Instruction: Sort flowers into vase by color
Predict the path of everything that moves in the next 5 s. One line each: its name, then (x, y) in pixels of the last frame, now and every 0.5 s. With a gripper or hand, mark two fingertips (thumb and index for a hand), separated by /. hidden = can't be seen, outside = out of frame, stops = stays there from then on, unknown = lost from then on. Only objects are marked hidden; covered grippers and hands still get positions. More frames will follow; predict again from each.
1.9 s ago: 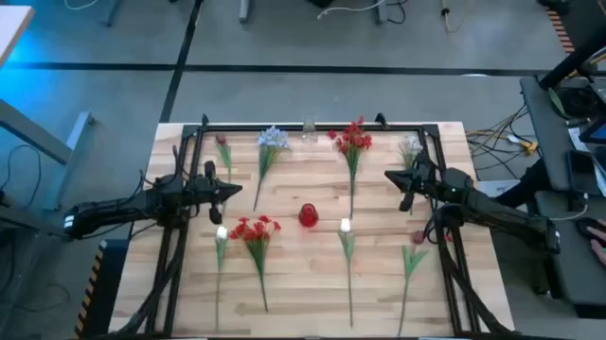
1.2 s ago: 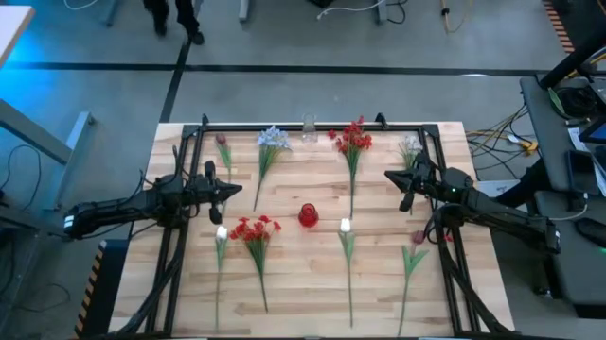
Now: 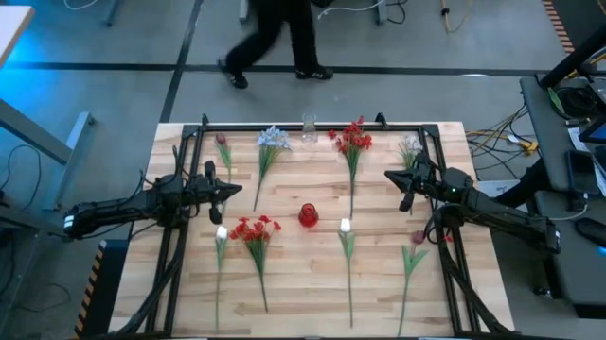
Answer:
white flower sprig: (410, 170) (410, 170) (410, 170) (410, 170) (410, 170) (410, 170) (410, 170) (410, 170) (410, 170) (409, 167) (381, 136)
robot's right gripper: (383, 175)/(383, 175) (383, 175)/(383, 175) (384, 170)/(384, 170) (377, 177)/(380, 173) (365, 172)/(372, 167) (350, 174)/(358, 171) (361, 173)/(369, 169) (399, 168)/(408, 166) (405, 167)/(416, 167) (407, 167)/(408, 167) (372, 133)/(372, 133)

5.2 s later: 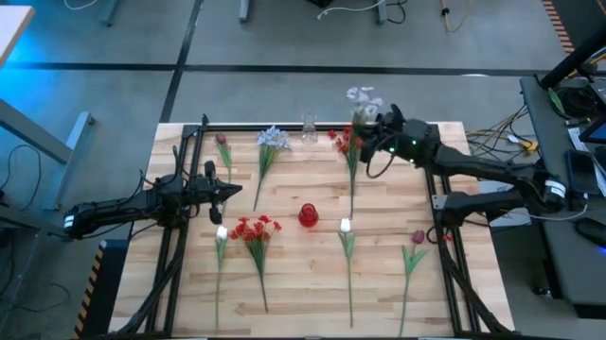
white flower sprig: (363, 117) (335, 93) (318, 82) (309, 92) (306, 100) (307, 105) stops
hand on the right: outside outside outside outside (341, 328)/(349, 315) (346, 329)/(353, 315) (356, 333)/(364, 320) (367, 337)/(375, 325) outside outside outside
robot's left gripper: (242, 188)/(242, 188) (242, 188)/(242, 188) (242, 188)/(242, 188) (242, 188)/(242, 188) (242, 188)/(242, 188) (242, 188)/(242, 188) (242, 188)/(242, 188) (242, 188)/(242, 188) (242, 187)/(242, 187) (243, 180)/(243, 180) (247, 167)/(249, 169)
robot's right gripper: (351, 125)/(352, 125) (324, 96)/(325, 96) (313, 82)/(313, 82) (304, 95)/(304, 95) (303, 101)/(303, 101) (307, 104)/(308, 104) (307, 106)/(312, 100) (315, 115)/(321, 106) (337, 138)/(338, 135) (352, 149)/(352, 149) (353, 150)/(353, 150)

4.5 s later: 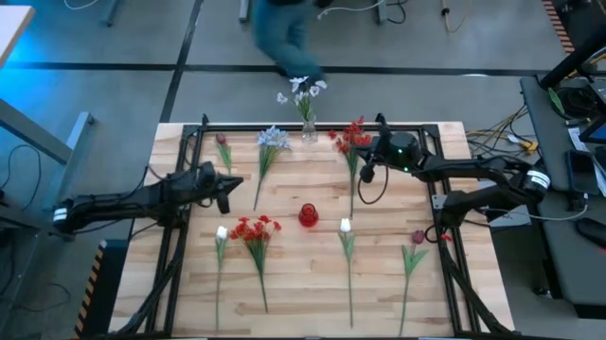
pale blue flower bunch: (270, 161) (270, 161) (270, 161) (271, 161) (266, 158) (270, 154) (278, 153) (298, 150) (306, 152) (309, 154) (317, 140)
robot's left gripper: (243, 180)/(243, 180) (247, 167)/(249, 169) (255, 160)/(261, 166) (260, 163)/(266, 167) (261, 161)/(261, 162) (259, 161)/(259, 162) (269, 167)/(269, 167) (286, 160)/(286, 160) (298, 165)/(298, 165) (298, 165)/(298, 166) (293, 163)/(294, 171)
robot's right gripper: (352, 149)/(352, 149) (353, 150)/(353, 150) (354, 150)/(354, 150) (354, 151)/(354, 150) (354, 151)/(354, 151) (344, 160)/(344, 159) (334, 171)/(335, 167) (312, 169)/(314, 158) (294, 165)/(295, 154) (294, 160)/(294, 157) (301, 144)/(301, 144)

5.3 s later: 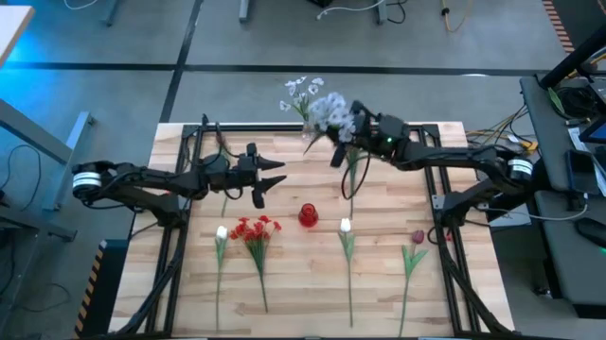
pale blue flower bunch: (329, 119) (342, 89) (321, 90) (311, 91) (310, 95) (309, 99) stops
hand on the right: outside outside (356, 330)/(365, 316) (350, 324)/(359, 310) (357, 328)/(365, 314) (356, 323)/(369, 315) (362, 325)/(379, 320) (374, 332)/(393, 329) outside outside outside
robot's left gripper: (284, 164)/(285, 175) (272, 163)/(275, 174) (273, 165)/(276, 176) (274, 166)/(276, 176) (274, 166)/(276, 176) (274, 166)/(276, 176) (274, 166)/(276, 177) (276, 174)/(276, 183) (276, 179)/(276, 179) (246, 178)/(246, 178) (225, 205)/(232, 210)
robot's right gripper: (317, 122)/(317, 122) (331, 88)/(331, 87) (314, 89)/(314, 89) (304, 92)/(307, 89) (305, 95)/(312, 86) (307, 103)/(314, 94) (312, 107)/(323, 93) (327, 115)/(337, 98) (344, 138)/(345, 137) (350, 155)/(350, 154) (352, 159)/(352, 158)

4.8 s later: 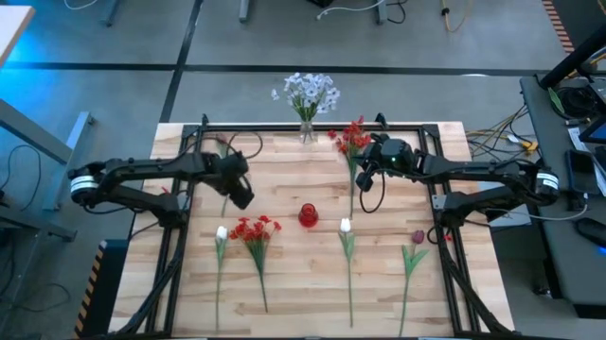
white tulip: (220, 270) (220, 270) (220, 270) (220, 270) (220, 270) (218, 269) (233, 249) (251, 223) (270, 198) (277, 189) (281, 184)
robot's left gripper: (237, 193)/(240, 196) (219, 225)/(228, 230) (207, 252)/(216, 256) (218, 257)/(226, 261) (220, 258)/(226, 260) (224, 257)/(224, 258) (239, 239)/(239, 239) (243, 209)/(243, 209) (271, 195)/(271, 195) (283, 185)/(283, 185) (284, 183)/(284, 183)
robot's right gripper: (351, 158)/(352, 158) (352, 159)/(352, 158) (351, 163)/(351, 163) (349, 168)/(349, 167) (349, 168)/(349, 167) (349, 169)/(349, 168) (342, 178)/(342, 177) (330, 193)/(330, 188) (306, 196)/(306, 185) (288, 188)/(289, 180) (281, 186)/(281, 182)

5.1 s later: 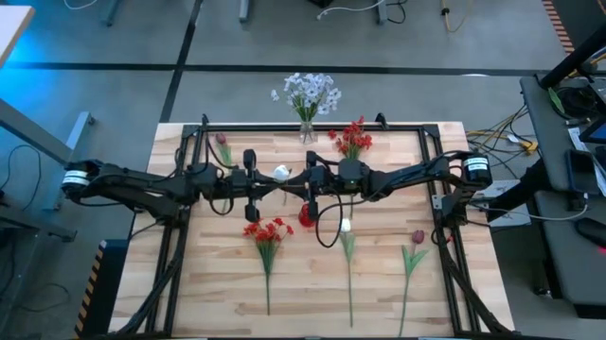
white tulip: (282, 183) (293, 145) (301, 113) (300, 105) (297, 101) (297, 107) stops
hand on the right: outside outside outside (346, 332)/(360, 324) (338, 324)/(348, 314) (334, 322)/(342, 312) (339, 334)/(348, 325) outside outside outside outside
robot's left gripper: (284, 182)/(284, 182) (276, 169)/(277, 176) (264, 174)/(267, 184) stops
robot's right gripper: (280, 185)/(281, 183) (289, 155)/(289, 154) (301, 105)/(301, 105) (298, 98)/(298, 97) (295, 99)/(295, 99) (293, 104)/(297, 98) (295, 107)/(301, 97) (294, 125)/(297, 119) (294, 165)/(294, 165) (324, 186)/(324, 186) (343, 211)/(348, 204)

